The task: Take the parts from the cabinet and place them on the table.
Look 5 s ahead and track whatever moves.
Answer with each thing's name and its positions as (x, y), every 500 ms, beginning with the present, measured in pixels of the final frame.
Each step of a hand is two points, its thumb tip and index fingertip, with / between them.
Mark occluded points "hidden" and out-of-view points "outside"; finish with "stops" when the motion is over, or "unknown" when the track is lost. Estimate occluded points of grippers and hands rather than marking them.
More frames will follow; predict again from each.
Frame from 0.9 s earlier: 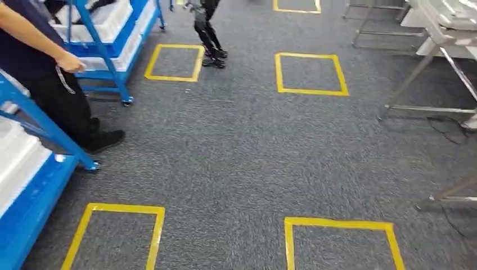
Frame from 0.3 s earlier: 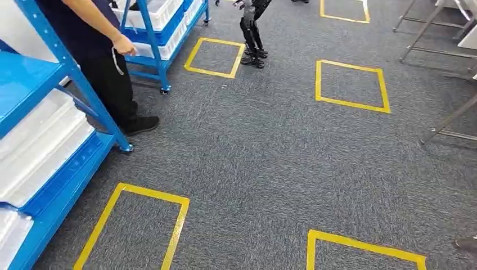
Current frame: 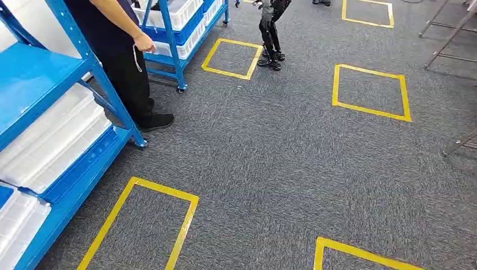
human hand on the right: (156, 48)/(151, 53) (205, 46)/(200, 51) (253, 48)/(248, 54) outside outside outside outside outside outside outside outside
human hand on the left: outside outside outside outside (282, 59)/(286, 66) (364, 106)/(370, 113) (452, 164)/(455, 172) outside outside outside outside

